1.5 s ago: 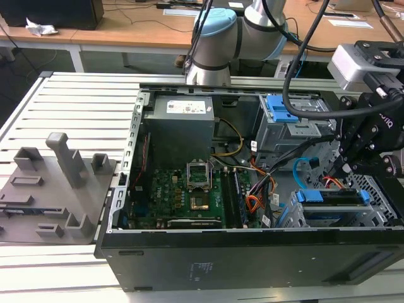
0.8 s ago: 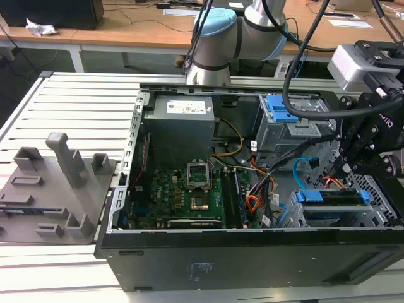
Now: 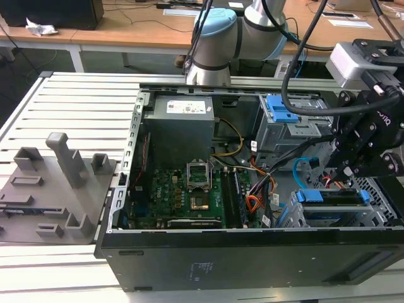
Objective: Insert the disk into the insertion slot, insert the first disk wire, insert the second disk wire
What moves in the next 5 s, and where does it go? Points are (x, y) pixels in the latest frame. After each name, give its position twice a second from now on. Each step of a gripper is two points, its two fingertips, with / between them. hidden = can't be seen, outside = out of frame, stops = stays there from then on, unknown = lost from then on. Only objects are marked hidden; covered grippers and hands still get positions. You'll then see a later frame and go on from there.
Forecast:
gripper: (332, 166)/(338, 178) (327, 157)/(332, 168) (323, 150)/(328, 161) (320, 150)/(327, 160) (309, 151)/(315, 161) (307, 154)/(313, 164) (306, 158)/(313, 168) (309, 162)/(311, 165) (309, 162)/(311, 165) (313, 162)/(315, 165) (316, 162)/(318, 165)

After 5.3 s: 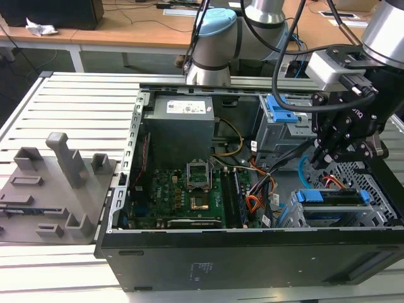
blue SATA cable: (306, 167) (306, 167) (307, 168) (307, 168) (307, 168) (308, 169) (309, 170) (309, 171) (311, 172) stops
gripper: (316, 162)/(318, 165) (316, 162)/(318, 165) (316, 161)/(318, 164) (316, 161)/(317, 164) (317, 164)/(319, 167) (318, 166)/(320, 169) (320, 169)/(321, 173) (322, 174)/(323, 177) (323, 177)/(324, 180) (324, 179)/(326, 183) (325, 182)/(327, 185)

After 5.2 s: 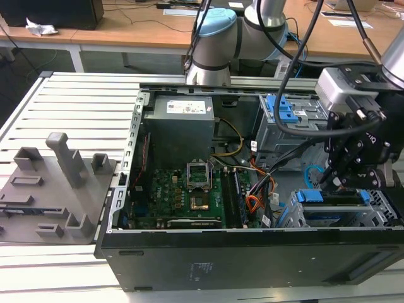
gripper: (326, 182)/(327, 186) (326, 184)/(328, 188) (328, 186)/(329, 190) (328, 188)/(330, 191) (329, 188)/(330, 191) (329, 186)/(330, 189) (330, 184)/(331, 188) (330, 185)/(331, 188) (331, 186)/(332, 189) stops

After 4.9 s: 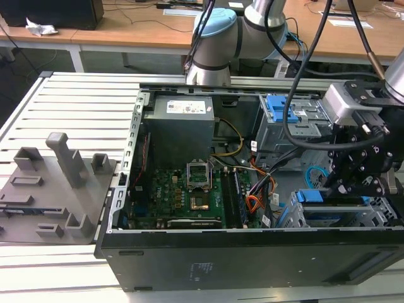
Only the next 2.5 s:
gripper: (330, 187)/(332, 191) (334, 180)/(338, 187) (342, 168)/(347, 176) (346, 164)/(350, 172) (347, 165)/(350, 170) (348, 168)/(348, 168)

